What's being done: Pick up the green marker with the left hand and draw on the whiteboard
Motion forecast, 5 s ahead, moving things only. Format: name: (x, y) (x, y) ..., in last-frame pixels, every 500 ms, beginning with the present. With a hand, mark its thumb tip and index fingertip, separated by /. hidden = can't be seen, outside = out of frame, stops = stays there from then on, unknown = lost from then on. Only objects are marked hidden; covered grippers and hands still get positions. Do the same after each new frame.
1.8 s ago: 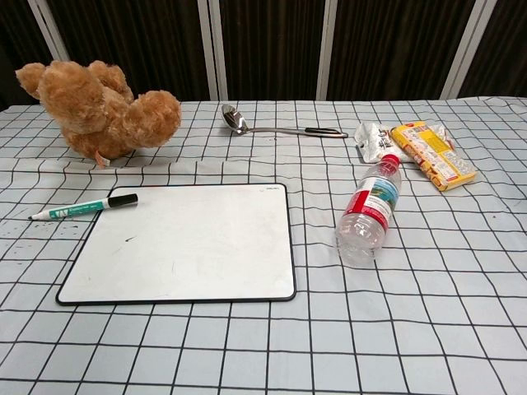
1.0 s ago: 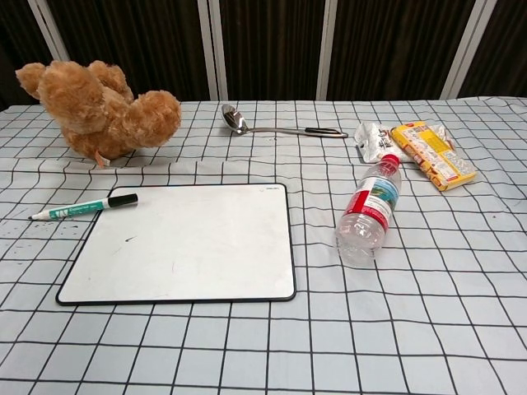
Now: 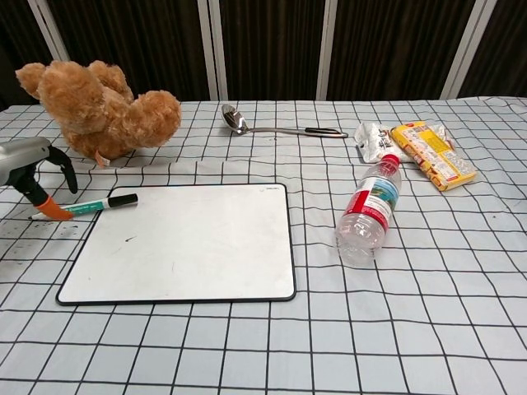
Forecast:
green marker with black cap: (85, 207) (85, 207) (85, 207) (91, 206) (113, 185) (152, 160) (199, 156) (225, 174) (234, 180) (222, 180) (191, 169)
robot hand with orange thumb: (72, 216)/(74, 191) (88, 212)/(88, 190) (100, 216)/(100, 196) (110, 211)/(108, 196) (130, 185)/(128, 169) (165, 157)/(167, 141) (210, 151)/(216, 138) (237, 169)/(241, 155) (245, 175)/(248, 160) (234, 176)/(235, 162) (203, 165)/(204, 152)

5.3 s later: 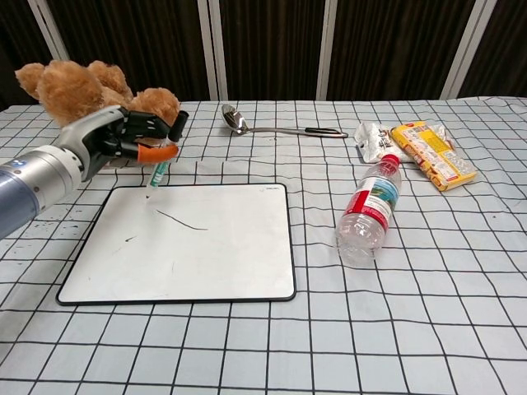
green marker with black cap: (166, 154) (166, 145) (184, 166) (191, 170) (193, 171) (195, 174) (188, 180) (179, 182) (165, 129) (120, 147) (58, 194)
robot hand with orange thumb: (177, 149)/(179, 136) (175, 139)/(181, 128) (195, 160)/(200, 149) (203, 163)/(206, 152) (204, 164)/(207, 154) (206, 168)/(208, 156) (201, 173)/(201, 161) (191, 176)/(196, 164) (177, 124)/(184, 111) (136, 148)/(141, 133) (79, 202)/(81, 186)

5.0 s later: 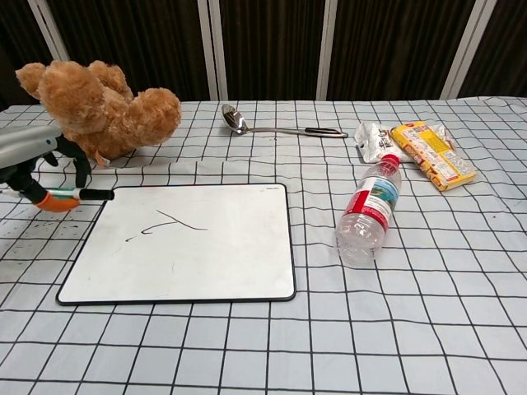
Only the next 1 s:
green marker with black cap: (58, 194) (58, 212) (91, 202)
robot hand with orange thumb: (79, 202)/(81, 186) (74, 223)/(57, 204) (77, 230)/(92, 186)

